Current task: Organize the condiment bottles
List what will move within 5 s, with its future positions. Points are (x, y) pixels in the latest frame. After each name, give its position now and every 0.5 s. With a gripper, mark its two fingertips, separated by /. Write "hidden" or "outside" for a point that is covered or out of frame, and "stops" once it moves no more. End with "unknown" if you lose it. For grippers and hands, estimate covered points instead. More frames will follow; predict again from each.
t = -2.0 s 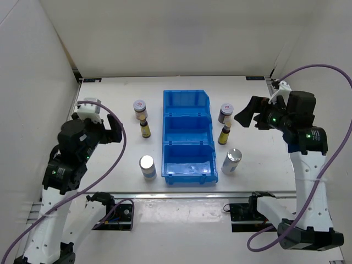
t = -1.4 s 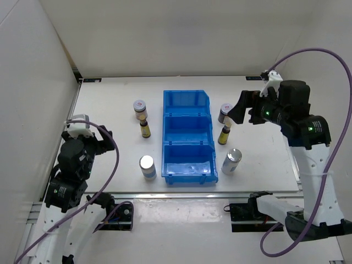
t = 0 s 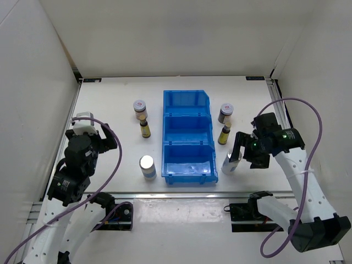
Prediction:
silver-lidded shaker with blue label: (232, 161) (232, 161) (232, 161) (222, 144) (205, 150) (204, 154) stops
silver-lidded shaker with blue label: (147, 167) (147, 167) (147, 167) (147, 167) (147, 167) (147, 167) (147, 167) (147, 167) (147, 167) (145, 159) (165, 139)
robot's left gripper: (89, 134)/(112, 130) (91, 134)/(114, 131) (91, 134)/(113, 131) (90, 134)/(113, 131) (91, 134)/(114, 131) (91, 134)/(114, 131) (110, 132)/(131, 131) (138, 145)/(156, 146) (139, 159)/(158, 161) (138, 151)/(153, 152) (158, 130)/(173, 132)
robot's right gripper: (230, 161)/(249, 166) (225, 153)/(242, 158) (227, 154)/(240, 157) (217, 137)/(230, 138) (198, 144)/(210, 142) (197, 150)/(209, 148) (195, 137)/(215, 132) (209, 140)/(230, 134) (209, 142)/(229, 137) (210, 143)/(230, 138) (212, 142)/(234, 137)

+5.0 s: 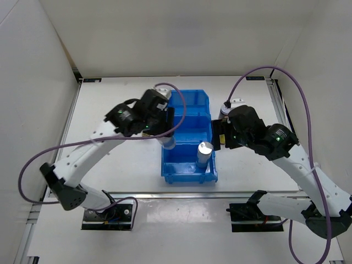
silver-lidded shaker with blue label: (166, 137) (170, 153) (173, 158) stops
small yellow-label bottle: (224, 133) (224, 133) (224, 133) (224, 133) (224, 133) (224, 133) (224, 133) (224, 132) (219, 127) (208, 117) (202, 131)
robot's left gripper: (158, 130)/(173, 132) (164, 145)/(178, 149) (168, 151)/(182, 155) (167, 146)/(186, 151) (157, 120)/(179, 126) (110, 131)/(132, 131) stops
robot's right gripper: (212, 142)/(234, 137) (217, 150)/(239, 146) (217, 155)/(238, 151) (218, 155)/(239, 151) (221, 144)/(243, 140) (220, 127)/(236, 125) (220, 125)/(233, 124) (224, 125)/(230, 125) (224, 121)/(230, 121) (207, 108)/(213, 107) (200, 123)/(205, 121)

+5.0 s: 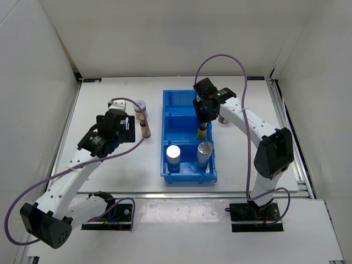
small yellow-label bottle: (145, 127) (145, 127) (145, 127) (145, 127) (145, 127) (158, 105) (174, 123) (173, 130) stops
robot's left gripper: (108, 132)/(129, 133) (109, 133)/(131, 133) (130, 120)/(149, 121) (136, 122)/(150, 122) (139, 119)/(147, 119) (150, 98)/(158, 99) (170, 116)/(177, 117) (169, 122)/(178, 124) (160, 111)/(179, 115) (110, 120)/(131, 119) (110, 126)/(131, 125)
robot's right gripper: (200, 123)/(205, 121) (195, 123)/(210, 119) (202, 108)/(221, 104) (205, 119)/(224, 114) (206, 119)/(224, 115) (208, 120)/(227, 116) (211, 122)/(230, 118) (212, 122)/(232, 118) (223, 116)/(244, 115) (218, 116)/(236, 116) (220, 115)/(232, 115)

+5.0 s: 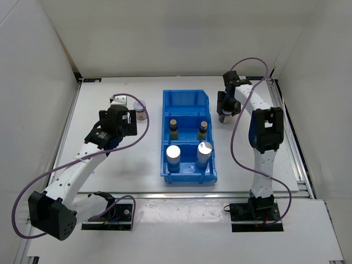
short white-lidded jar: (225, 113) (214, 99) (200, 101) (196, 104) stops
short white-lidded jar: (140, 109) (140, 109) (140, 109) (140, 109) (140, 109) (140, 109) (147, 102) (160, 89) (172, 90) (174, 104) (175, 105)
robot's left gripper: (110, 126)/(131, 126) (111, 126)/(132, 125) (113, 126)/(133, 126) (113, 126)/(133, 126) (115, 109)/(135, 108) (135, 102)/(151, 99) (137, 107)/(149, 105) (143, 86)/(156, 84) (168, 86)/(181, 87) (169, 99)/(181, 100) (171, 103)/(183, 104)
robot's right gripper: (220, 115)/(232, 115) (208, 99)/(220, 97) (195, 103)/(206, 100) (191, 107)/(205, 103) (202, 84)/(222, 79) (208, 111)/(227, 107) (206, 114)/(224, 111) (210, 125)/(228, 123) (209, 130)/(227, 127) stops

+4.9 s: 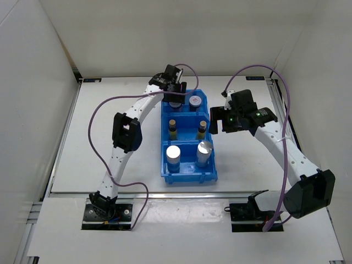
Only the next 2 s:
robot's left gripper: (171, 102)/(183, 102) (170, 104)/(185, 105) (160, 70)/(179, 70) (112, 126)/(133, 127) (100, 131)/(122, 131)
robot's right gripper: (209, 131)/(227, 128) (210, 132)/(228, 129) (214, 121)/(234, 119) (219, 130)/(239, 127) (223, 136)/(243, 133)

